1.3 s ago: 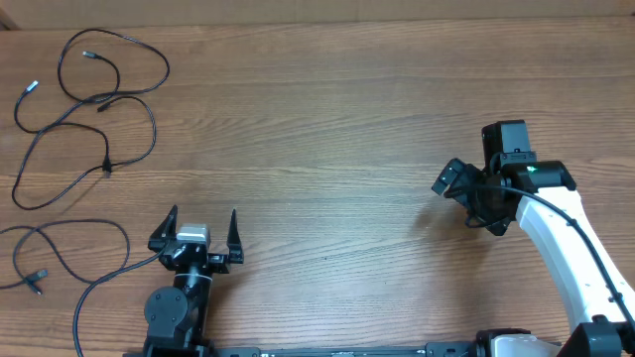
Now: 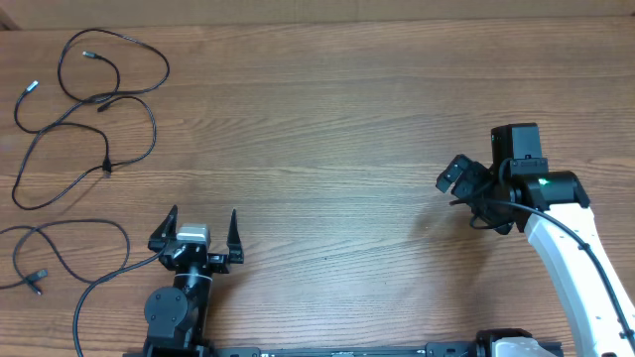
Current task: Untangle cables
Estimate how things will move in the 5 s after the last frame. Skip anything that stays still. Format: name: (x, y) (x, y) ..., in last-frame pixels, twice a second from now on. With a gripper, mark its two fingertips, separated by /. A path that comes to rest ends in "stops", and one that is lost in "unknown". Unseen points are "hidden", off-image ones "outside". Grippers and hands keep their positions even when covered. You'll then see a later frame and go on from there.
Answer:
robot's right gripper: (442, 181)/(482, 210) (463, 169)/(504, 198) (484, 183)/(525, 207) (508, 213)/(549, 236) (494, 219)/(555, 220) (459, 205)/(515, 193) (446, 204)/(499, 191) (441, 208)/(494, 192) stops

